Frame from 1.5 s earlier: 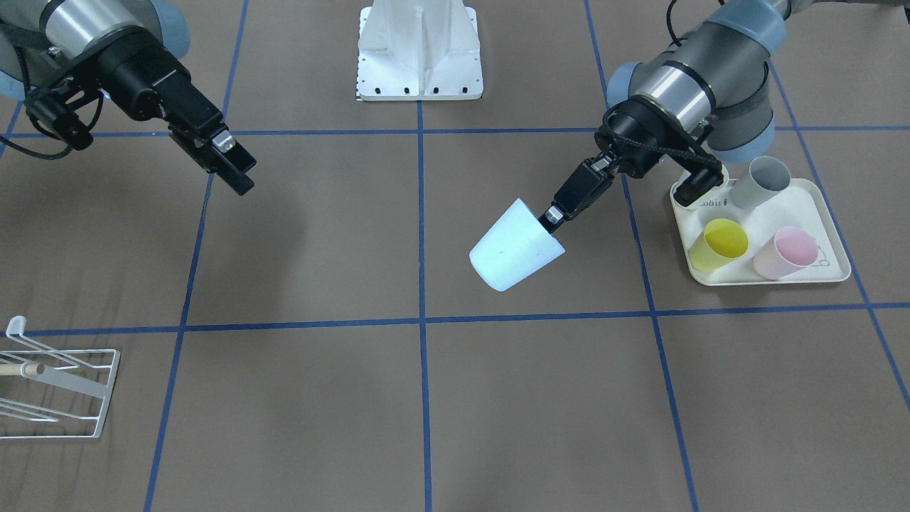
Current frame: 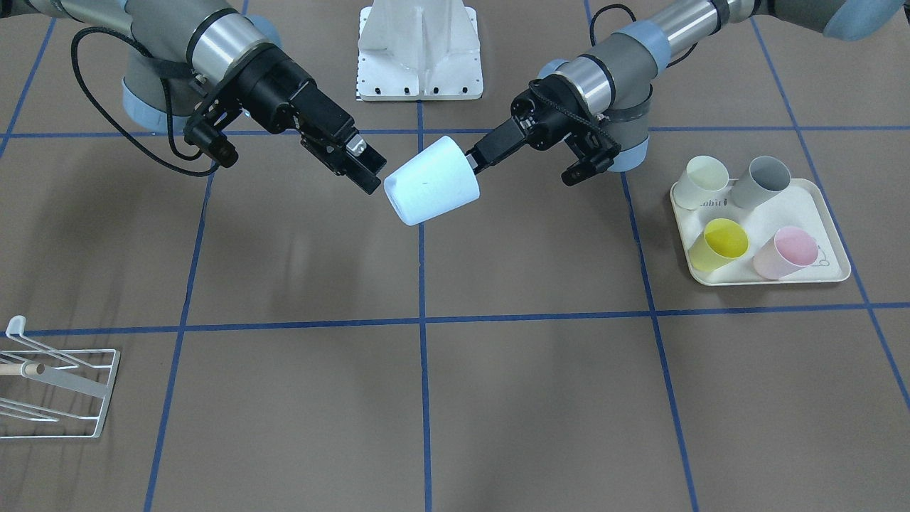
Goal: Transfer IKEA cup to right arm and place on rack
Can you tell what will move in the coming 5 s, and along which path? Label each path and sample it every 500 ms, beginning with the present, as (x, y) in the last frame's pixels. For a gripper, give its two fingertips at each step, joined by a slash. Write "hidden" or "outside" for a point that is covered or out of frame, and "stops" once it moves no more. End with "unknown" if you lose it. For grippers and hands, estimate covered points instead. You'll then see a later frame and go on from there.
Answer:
light blue cup: (431, 182) (420, 179) (410, 176) (399, 172) (391, 171) (380, 175) (369, 181) (357, 186) (198, 240) (43, 292) hidden
robot's left gripper: (444, 180)/(444, 179) (434, 181)/(434, 180) (424, 176)/(424, 175) (415, 172)/(415, 171) (405, 169)/(405, 169) (402, 169)/(402, 168) (403, 169)/(408, 157) (409, 169)/(417, 151) (418, 185)/(421, 164) (424, 203)/(407, 179) (433, 204)/(400, 182)
robot's right gripper: (381, 169)/(376, 188) (384, 171)/(378, 189) (384, 173)/(378, 191) (383, 177)/(377, 194) (382, 178)/(376, 195) (385, 184)/(381, 197) (385, 185)/(380, 198) (347, 204)/(343, 219) (202, 267)/(195, 283) (3, 306)/outside outside

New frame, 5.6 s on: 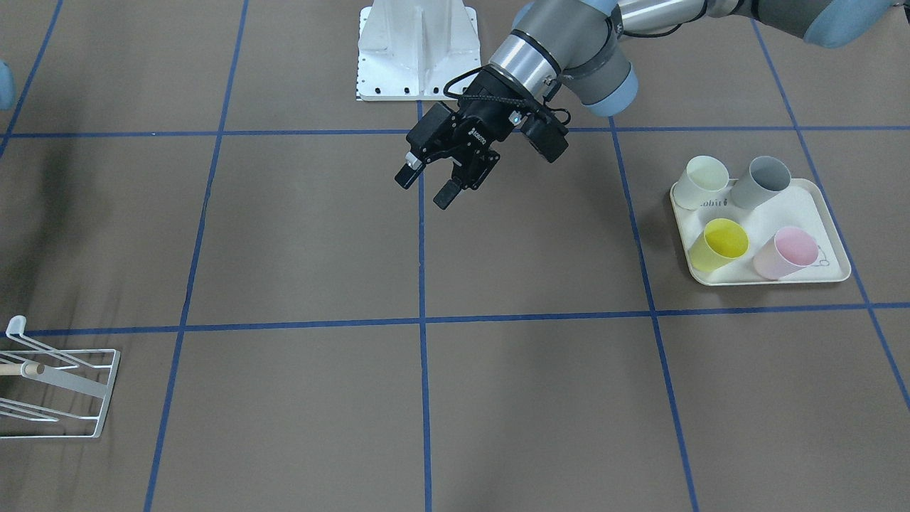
robot's left gripper: (437, 205)/(402, 185) (438, 208)/(403, 188) (438, 208)/(403, 188) (439, 207)/(404, 188) (438, 207)/(403, 187) (438, 207)/(403, 187) (446, 210)/(409, 190) (561, 213)/(510, 200) (738, 221)/(684, 211) (820, 228)/(764, 219) (855, 248)/(800, 238)
robot's right gripper: outside outside outside outside outside outside outside outside (13, 248)/outside (163, 222)/(141, 239) (272, 210)/(246, 231)

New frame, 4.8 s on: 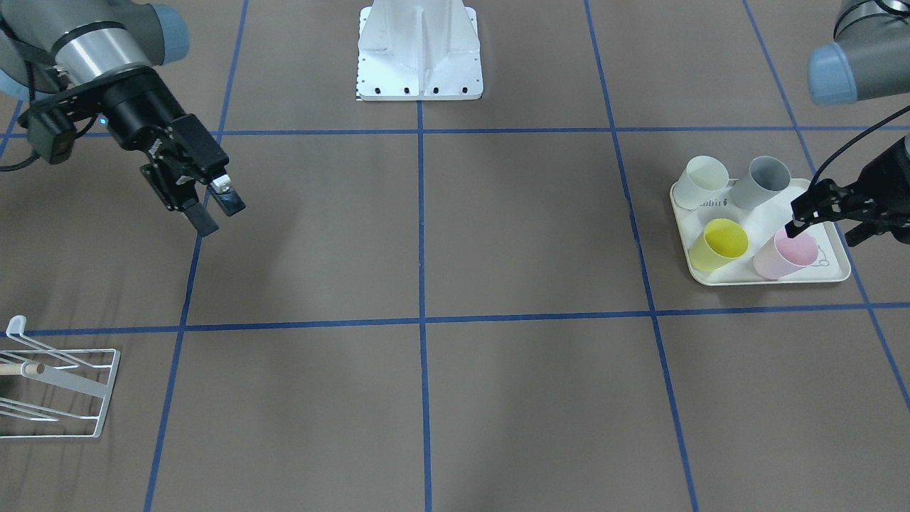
pink cup: (785, 253) (785, 253) (785, 253) (785, 253) (785, 253) (785, 253) (787, 255) (801, 271) (816, 288) (754, 285) (640, 268)
robot's left gripper: (845, 241)/(789, 232) (859, 259)/(807, 249) (863, 263)/(813, 254) (861, 259)/(812, 251) (848, 257)/(799, 249) (834, 257)/(800, 250) (810, 252)/(809, 252) (870, 239)/(869, 239) (885, 265)/(884, 265) (771, 290)/(770, 290) (602, 276)/(602, 276)
robot's right gripper: (232, 214)/(207, 233) (292, 207)/(267, 227) (299, 204)/(276, 225) (300, 205)/(276, 225) (300, 208)/(276, 228) (300, 209)/(276, 228) (299, 210)/(275, 229) (299, 209)/(276, 228) stops

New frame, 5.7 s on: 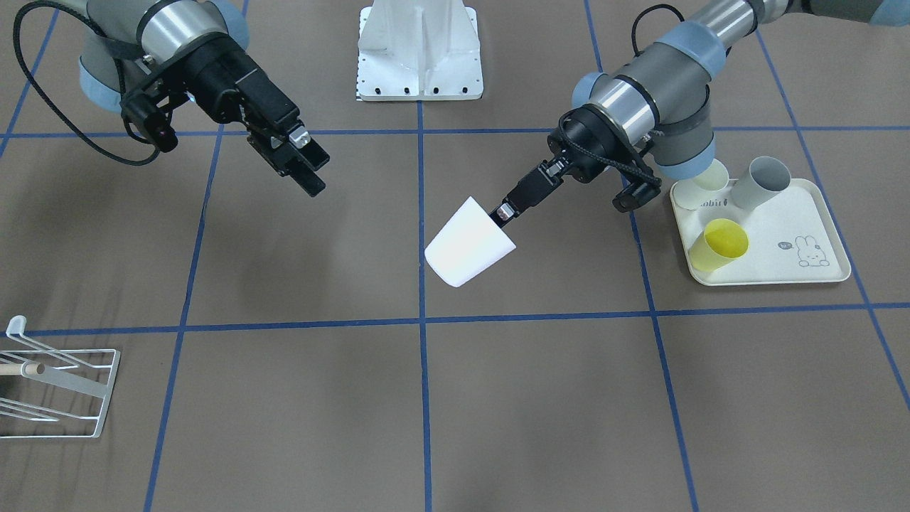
pink cup: (469, 243) (455, 228) (440, 213) (426, 201) (413, 194) (403, 188) (398, 185) (395, 182) (395, 180) (364, 195) (262, 251)
robot's left gripper: (484, 230)/(484, 230) (496, 231)/(497, 231) (458, 206)/(459, 206) (430, 189)/(430, 189) (414, 181)/(415, 181) (410, 179)/(410, 179) (405, 175)/(406, 175) (401, 171)/(402, 171) (401, 169)/(401, 169) (401, 161)/(419, 156) (405, 167)/(420, 154)
robot's right gripper: (324, 166)/(320, 191) (379, 164)/(372, 189) (390, 175)/(383, 198) (389, 186)/(381, 206) (390, 190)/(381, 209) (390, 189)/(382, 209) (391, 188)/(382, 208) (391, 188)/(382, 208) (393, 194)/(386, 210) (389, 197)/(383, 212) (343, 222)/(336, 241)

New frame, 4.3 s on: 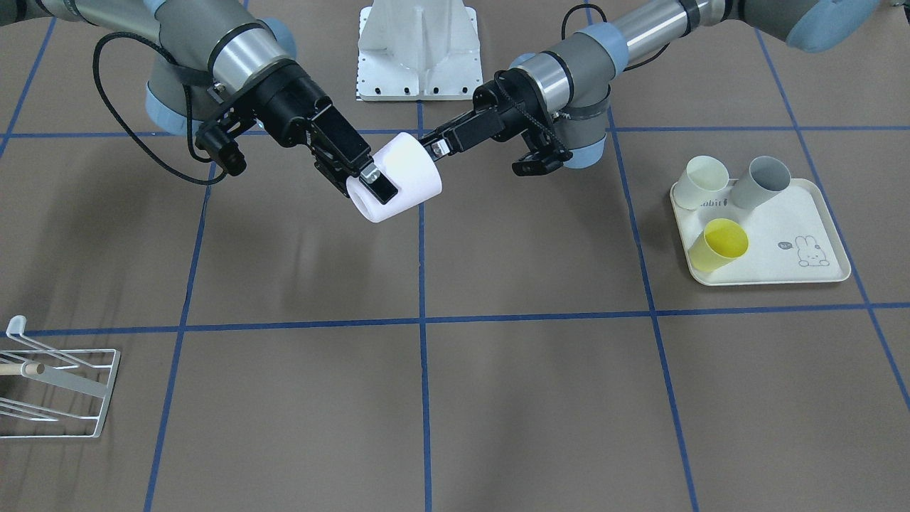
pink cup: (395, 178) (294, 234) (192, 289) (91, 345) hidden hidden hidden hidden hidden hidden hidden
robot's left gripper: (400, 164)/(412, 161) (404, 162)/(421, 153) (413, 191)/(414, 169) (427, 225)/(407, 201) (442, 231)/(405, 211) (458, 222)/(412, 206) stops
robot's right gripper: (392, 198)/(385, 212) (367, 206)/(362, 224) (257, 285)/(245, 299) (96, 369)/(67, 368) outside outside outside outside outside outside outside

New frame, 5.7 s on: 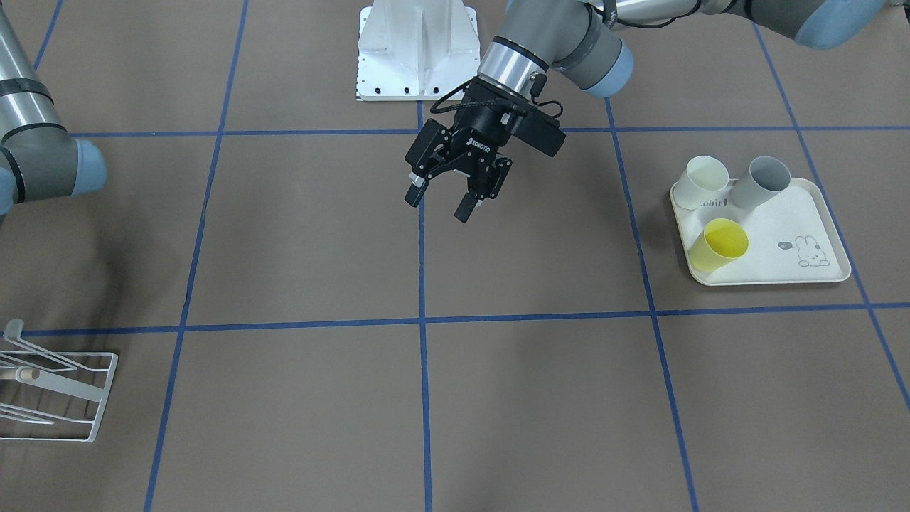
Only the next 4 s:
robot's left gripper: (458, 220)/(412, 204) (458, 220)/(412, 204) (458, 219)/(412, 204) (457, 219)/(412, 203) (461, 219)/(415, 204) (508, 219)/(459, 208) (615, 206)/(560, 198) (732, 196)/(679, 189) (792, 184)/(740, 174)
robot's right gripper: outside outside outside outside outside outside outside (34, 206)/(2, 218) (115, 193)/(92, 206)

